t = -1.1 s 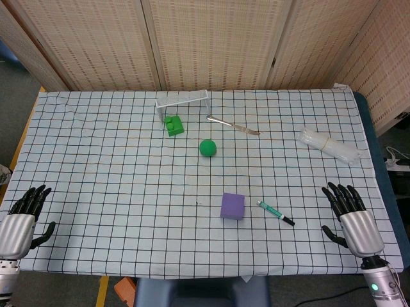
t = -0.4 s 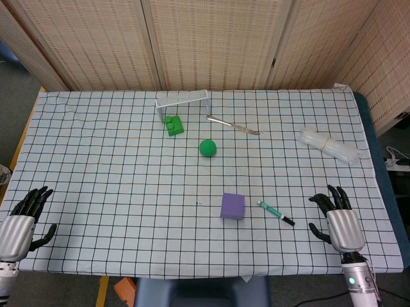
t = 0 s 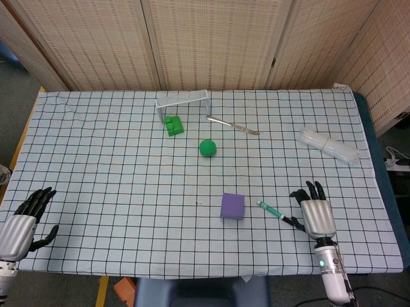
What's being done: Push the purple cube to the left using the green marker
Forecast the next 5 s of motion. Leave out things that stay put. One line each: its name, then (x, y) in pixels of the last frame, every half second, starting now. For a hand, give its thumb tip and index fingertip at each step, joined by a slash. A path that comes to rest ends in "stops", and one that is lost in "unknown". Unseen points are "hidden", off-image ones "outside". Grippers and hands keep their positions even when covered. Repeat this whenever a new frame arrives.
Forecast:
green marker: (276, 213) (276, 213) (276, 213) (275, 212) (274, 212) (273, 215) (272, 219) (270, 220) (271, 220) (272, 215) (263, 211)
right robot hand: (291, 217)/(290, 196) (279, 217)/(277, 203) (276, 216)/(275, 203) (274, 213)/(272, 200) (271, 212)/(267, 201) (268, 215)/(265, 204) (265, 220)/(262, 209) (264, 221)/(260, 211) (264, 221)/(260, 210) (266, 215)/(262, 205) (258, 212)/(253, 202)

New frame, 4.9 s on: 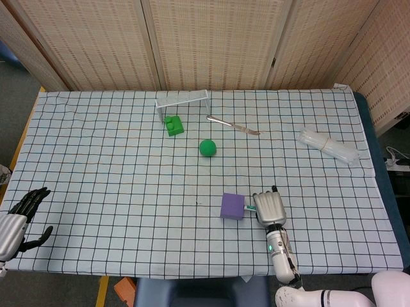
purple cube: (233, 206) (218, 207) (199, 206) (175, 207) (154, 210) (138, 212) (133, 212) stops
green marker: (265, 211) (250, 211) (231, 208) (207, 208) (186, 210) (171, 211) (169, 210) (182, 205) (249, 190) (269, 202) (268, 202)
left robot hand: (52, 226)/(51, 191) (51, 227)/(49, 191) (49, 227)/(47, 191) (46, 226)/(44, 190) (45, 225)/(42, 189) (43, 224)/(41, 189) (43, 224)/(40, 188) (43, 225)/(40, 189) (49, 224)/(47, 189) (54, 224)/(54, 189) (51, 223)/(50, 189)
right robot hand: (260, 212)/(256, 201) (245, 212)/(240, 202) (225, 210)/(220, 200) (201, 210)/(195, 201) (180, 212)/(174, 203) (164, 213)/(158, 204) (161, 213)/(156, 204) (174, 207)/(169, 198) (241, 191)/(236, 182) (263, 206)/(258, 191) (273, 210)/(263, 179)

